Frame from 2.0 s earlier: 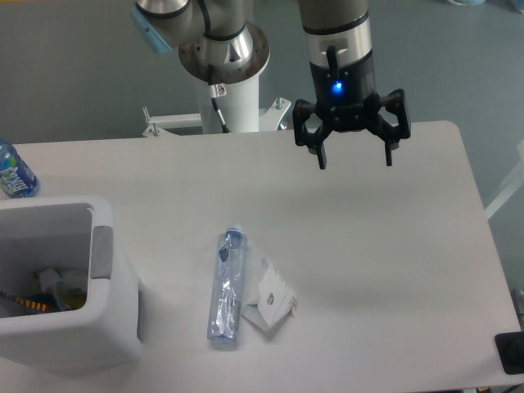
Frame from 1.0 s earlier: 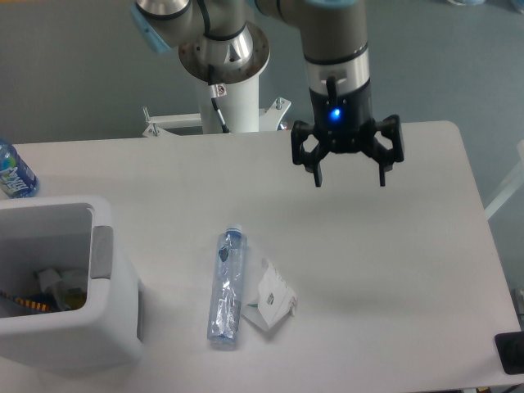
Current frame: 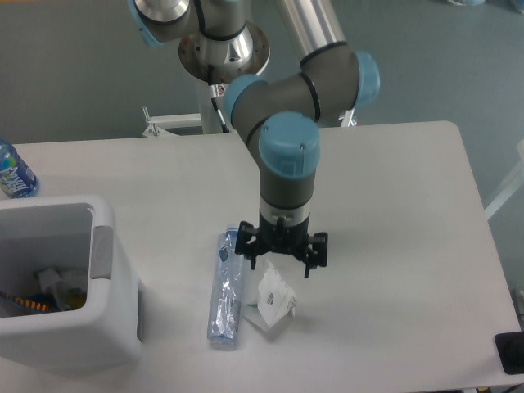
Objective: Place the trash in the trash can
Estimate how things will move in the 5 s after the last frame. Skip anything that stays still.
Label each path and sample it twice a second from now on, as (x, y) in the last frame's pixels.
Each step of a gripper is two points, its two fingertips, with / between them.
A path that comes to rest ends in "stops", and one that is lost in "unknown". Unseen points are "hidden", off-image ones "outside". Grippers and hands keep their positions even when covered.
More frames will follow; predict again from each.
crumpled white wrapper: (271, 298) (271, 298) (271, 298) (278, 305) (276, 308) (241, 281) (159, 255) (51, 244) (31, 256) (61, 278) (78, 291)
gripper: (305, 274)/(256, 266) (294, 297)/(248, 290) (295, 304)/(251, 297) (279, 300)/(279, 300) (284, 305)/(284, 305) (286, 277)/(286, 277) (182, 229)/(182, 229) (40, 219)/(40, 219) (35, 242)/outside (126, 247)/(48, 233) (250, 256)/(184, 260)

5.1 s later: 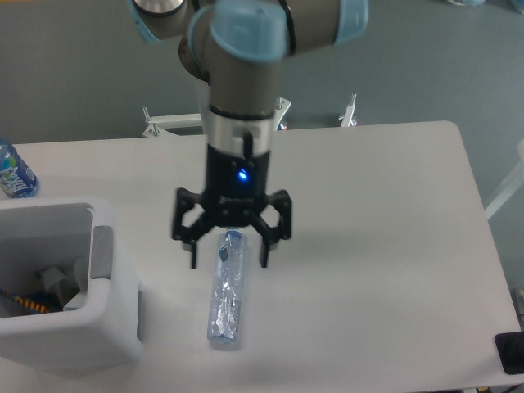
clear plastic bottle: (227, 287) (227, 287) (227, 287) (227, 287) (227, 287) (227, 287) (227, 287) (230, 283) (242, 283) (255, 284) (138, 278)
gripper: (263, 263)/(200, 264) (290, 301)/(235, 296) (281, 322)/(232, 315) (258, 327)/(212, 319) (249, 330)/(204, 322) (247, 333)/(202, 325) (240, 333)/(210, 327) (237, 332)/(216, 328) (285, 342)/(255, 343) (302, 324)/(266, 329) (164, 319)/(122, 319)

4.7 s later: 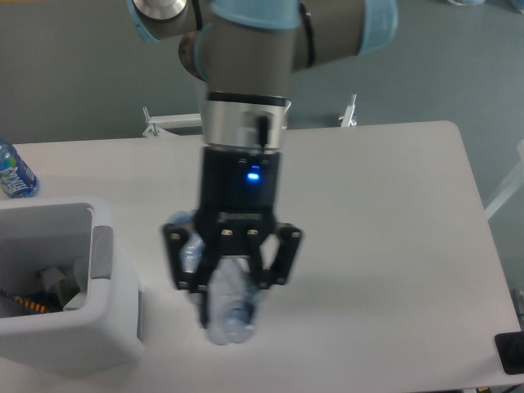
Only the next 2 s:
clear plastic bottle: (213, 278) (78, 277) (30, 280) (34, 281) (58, 278)
gripper: (245, 317)/(206, 320) (103, 318)/(59, 315) (35, 325)/outside (53, 318)/outside (179, 276)/(93, 277)

